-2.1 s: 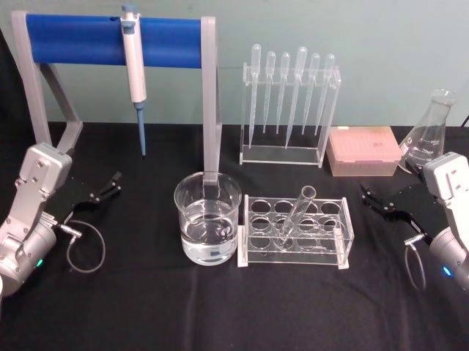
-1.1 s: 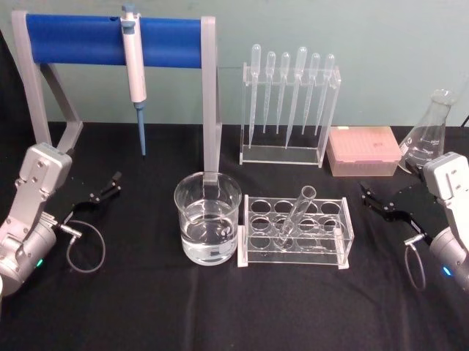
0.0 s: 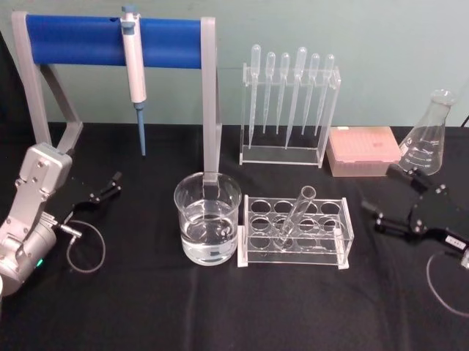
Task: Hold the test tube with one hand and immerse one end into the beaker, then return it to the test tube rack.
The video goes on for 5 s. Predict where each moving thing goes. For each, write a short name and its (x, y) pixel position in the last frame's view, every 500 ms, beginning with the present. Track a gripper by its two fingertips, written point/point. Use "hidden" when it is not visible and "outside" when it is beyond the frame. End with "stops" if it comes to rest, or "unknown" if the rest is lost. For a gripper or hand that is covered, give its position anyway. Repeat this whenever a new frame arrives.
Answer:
clear glass test tube: (295, 216) (295, 216) (295, 216) (296, 216) (296, 216) (297, 215) (298, 210) (298, 192) (302, 167) (303, 163) (303, 162)
robot's right gripper: (362, 211)/(388, 175) (319, 247)/(334, 205) (294, 234)/(310, 192) (283, 226)/(299, 186) (284, 220)/(297, 191) (290, 211)/(295, 200) (292, 205)/(295, 194) (291, 183)/(294, 171) (295, 157)/(298, 145) (296, 151)/(298, 139) (295, 151)/(298, 139)

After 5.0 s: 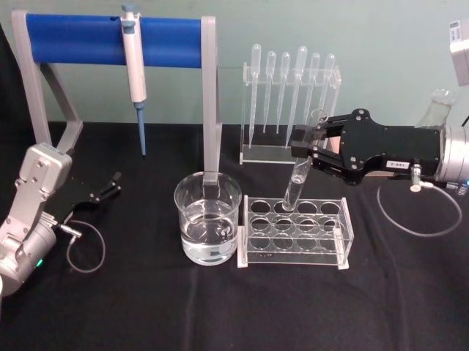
clear glass test tube: (303, 162) (303, 162) (303, 162) (303, 162) (303, 162) (303, 162) (303, 162) (303, 162) (303, 162) (294, 158) (256, 141)
robot's right gripper: (295, 151)/(298, 139) (296, 151)/(298, 139) (296, 151)/(298, 139) (296, 151)/(298, 139) (296, 151)/(298, 139) (296, 151)/(298, 139) (296, 151)/(298, 139) (296, 151)/(298, 139) (296, 151)/(298, 139) (289, 149)/(291, 137) (246, 129)/(249, 117)

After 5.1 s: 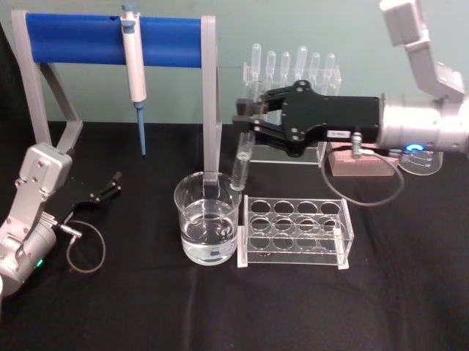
clear glass test tube: (247, 137) (214, 146) (210, 177) (215, 195) (217, 200) stops
robot's right gripper: (239, 126)/(242, 114) (201, 136)/(204, 124) (196, 169)/(199, 157) (204, 188)/(207, 177) (204, 195)/(207, 184) stops

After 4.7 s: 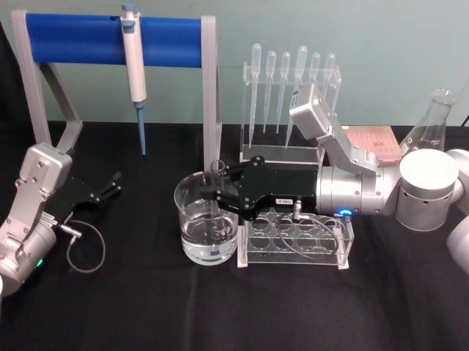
clear glass test tube: (218, 202) (218, 202) (218, 202) (218, 202) (218, 202) (218, 202) (218, 202) (218, 202) (218, 202) (215, 189) (234, 167)
robot's right gripper: (206, 195)/(209, 184) (206, 195)/(209, 184) (206, 195)/(209, 184) (206, 195)/(209, 184) (206, 195)/(209, 184) (206, 195)/(209, 184) (206, 195)/(209, 184) (206, 195)/(209, 184) (206, 195)/(209, 184) (203, 186)/(206, 174) (211, 141)/(214, 130)

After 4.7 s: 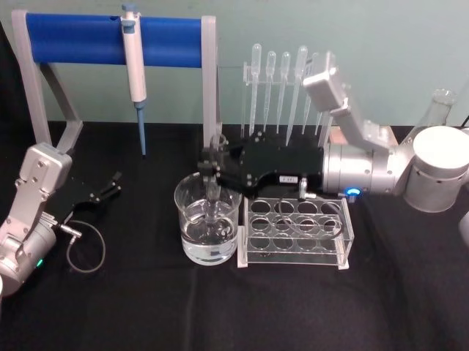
clear glass test tube: (214, 180) (248, 159) (282, 138) (295, 169) (295, 182) (295, 189) (290, 203) (289, 208) (290, 210) (291, 214) (292, 217)
robot's right gripper: (203, 171)/(206, 160) (224, 126)/(228, 114) (275, 128)/(278, 116) (291, 161)/(295, 150) (288, 170)/(291, 159) (286, 177)/(290, 166) (281, 195)/(284, 185) (280, 200)/(283, 189) (280, 200)/(283, 190) (277, 204)/(284, 186) (274, 190)/(291, 148)

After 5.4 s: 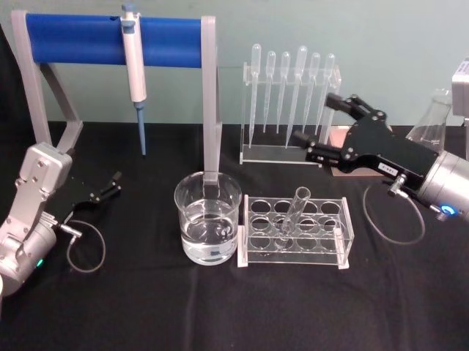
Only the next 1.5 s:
robot's right gripper: (298, 141)/(329, 105) (327, 146)/(370, 124) (324, 153)/(366, 132) (323, 153)/(366, 132)

